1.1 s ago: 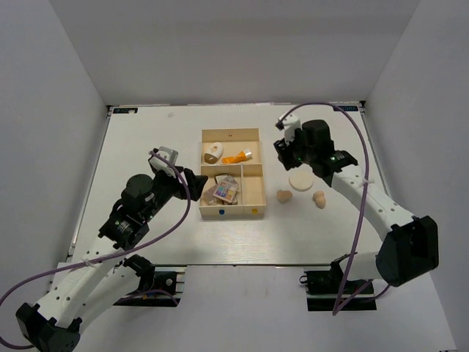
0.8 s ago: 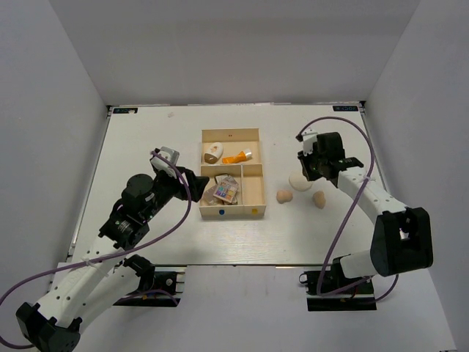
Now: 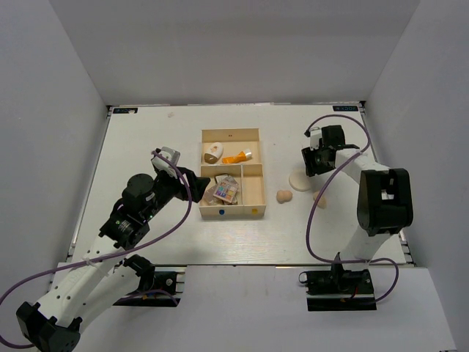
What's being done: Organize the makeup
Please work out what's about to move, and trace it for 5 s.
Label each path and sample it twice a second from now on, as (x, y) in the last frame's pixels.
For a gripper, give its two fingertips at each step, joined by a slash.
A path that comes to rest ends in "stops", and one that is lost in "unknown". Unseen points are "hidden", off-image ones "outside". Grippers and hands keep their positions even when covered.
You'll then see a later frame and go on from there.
round cream powder puff: (300, 180) (300, 180) (304, 172) (284, 162) (262, 173) (257, 183) stops
beige gourd-shaped makeup sponge: (284, 196) (284, 196) (284, 196) (284, 196) (284, 196) (284, 196) (284, 196) (284, 196) (276, 193) (266, 189) (258, 191)
robot's right gripper: (307, 174)/(318, 170) (307, 176)/(311, 175) (313, 166)/(313, 166) (290, 156)/(290, 156) (267, 165)/(267, 165) (258, 175)/(267, 166) (271, 176)/(278, 170) (280, 194)/(288, 184) (281, 195)/(281, 194) (275, 180)/(275, 180) (253, 191)/(254, 187)

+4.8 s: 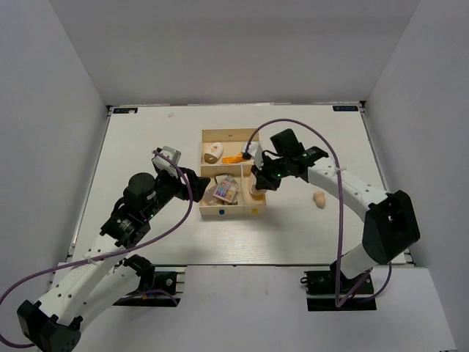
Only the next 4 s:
beige gourd-shaped makeup sponge: (259, 188) (256, 195) (254, 199) stops
beige gourd-shaped makeup sponge: (320, 199) (320, 199) (319, 198) (314, 193) (309, 189) (295, 183) (277, 187) (260, 191) (249, 194)
robot's right gripper: (257, 187)/(257, 187) (251, 195)/(254, 185) (286, 177)/(296, 168) (315, 194)/(330, 188) (316, 196)/(317, 196) (280, 175)/(280, 174) (251, 181)/(252, 180) (247, 189)/(251, 181) (249, 187)/(253, 178)

